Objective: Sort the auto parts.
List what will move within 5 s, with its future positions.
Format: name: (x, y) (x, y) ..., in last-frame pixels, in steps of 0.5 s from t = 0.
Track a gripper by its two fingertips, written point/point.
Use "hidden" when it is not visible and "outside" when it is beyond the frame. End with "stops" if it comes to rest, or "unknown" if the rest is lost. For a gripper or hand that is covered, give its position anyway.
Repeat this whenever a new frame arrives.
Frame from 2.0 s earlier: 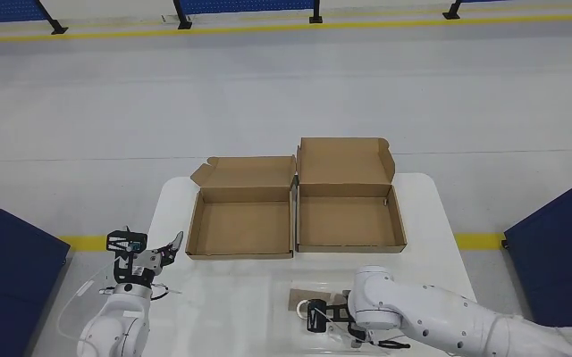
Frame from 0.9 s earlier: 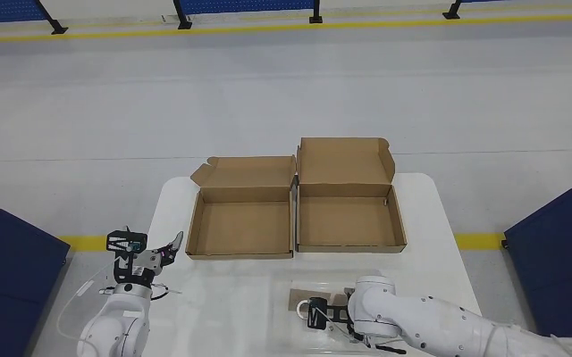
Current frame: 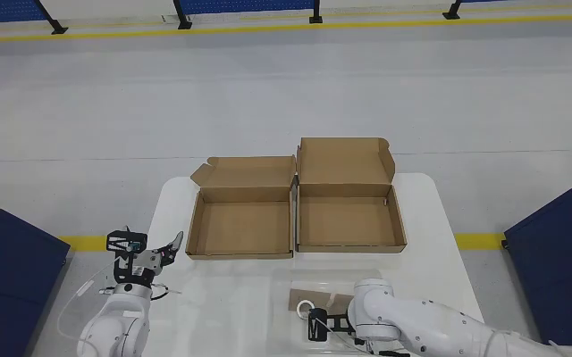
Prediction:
metal elbow fitting: hidden hidden hidden hidden hidden hidden hidden (349, 303) (347, 300) (343, 297) (352, 277)
right gripper: (357, 335)/(353, 306) (357, 325)/(355, 315) (356, 324)/(355, 315) (355, 322)/(354, 313) (354, 319)/(352, 310) (353, 314)/(351, 305) (349, 308)/(348, 299) (348, 308)/(346, 298) (346, 303)/(344, 294) (343, 300)/(342, 291) (356, 278)/(351, 269)

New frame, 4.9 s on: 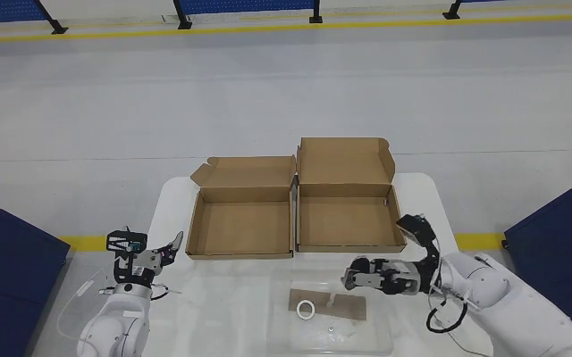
metal elbow fitting: (349, 280) (366, 266) (382, 255) (392, 256) (405, 251) (419, 246) (427, 242) (419, 242) (426, 249) (416, 246) (386, 240)
right gripper: (351, 280)/(348, 271) (374, 267)/(366, 260) (394, 253)/(384, 247) (408, 249)/(395, 244) (420, 242)/(406, 239) (432, 236)/(416, 235) (439, 230)/(422, 231) (431, 230)/(414, 232) (436, 233)/(419, 238) (426, 230)/(410, 234) (399, 225)/(384, 227)

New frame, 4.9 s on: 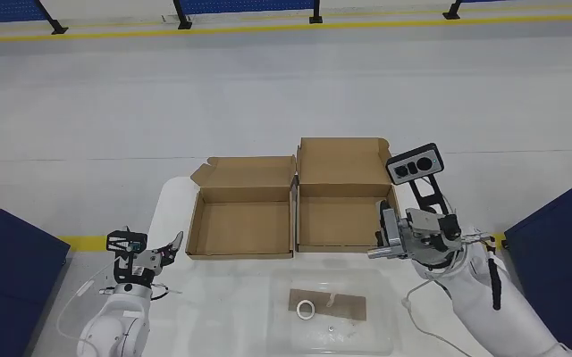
metal elbow fitting: (389, 239) (376, 241) (364, 244) (362, 248) (369, 247) (378, 233) (365, 206) (351, 188) (348, 189) hidden hidden
right gripper: (401, 225)/(386, 227) (389, 226)/(375, 227) (376, 227)/(364, 228) (371, 234)/(362, 232) (374, 237)/(368, 234) (378, 226)/(376, 223) (363, 200)/(363, 200) (349, 183)/(350, 186) (346, 184)/(347, 187) (343, 190)/(349, 187) (345, 195)/(352, 193)

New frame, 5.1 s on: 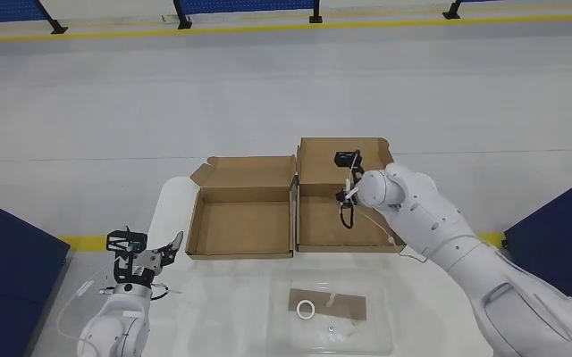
right gripper: (346, 196)/(353, 194) (351, 204)/(358, 202) (358, 209)/(366, 206) (358, 209)/(366, 206) (357, 210)/(368, 207) (349, 212)/(374, 206) (339, 209)/(380, 202) (330, 204)/(376, 196) (325, 208)/(364, 192) (321, 231)/(345, 200) (312, 268)/(326, 228)

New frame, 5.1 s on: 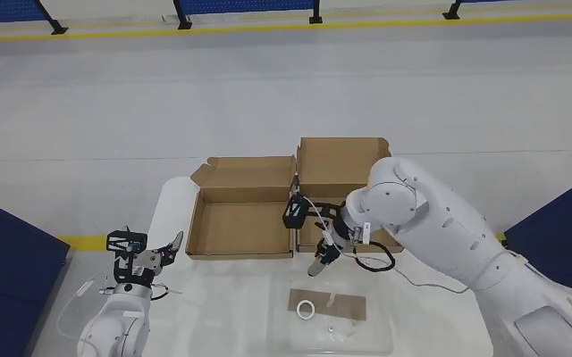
right gripper: (310, 275)/(322, 234) (314, 301)/(319, 255) (318, 328)/(316, 275) (321, 340)/(316, 286) (322, 344)/(319, 290) (327, 348)/(323, 295) (330, 353)/(327, 301) (331, 354)/(327, 303) (332, 346)/(329, 317) (332, 336)/(331, 328) (332, 336)/(331, 328)

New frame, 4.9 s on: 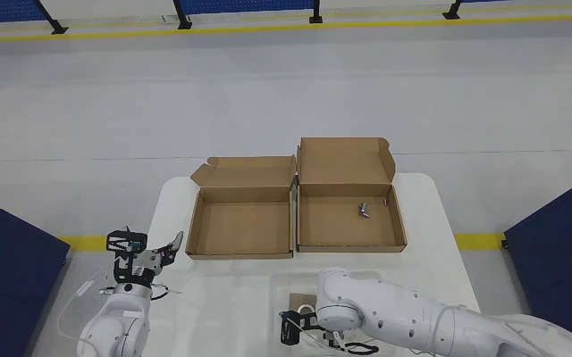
small metal nut: hidden hidden hidden hidden (351, 297) (348, 281) (345, 270) (357, 262) (372, 253) (388, 242) (396, 234)
right gripper: (332, 336)/(331, 328) (332, 336)/(331, 328) (333, 332)/(332, 326) (340, 320)/(339, 314) (350, 302)/(348, 296) (349, 282)/(347, 277) (347, 271)/(346, 267) (360, 262)/(357, 257) (376, 252)/(372, 247) (393, 240)/(387, 237) (400, 231)/(393, 230)

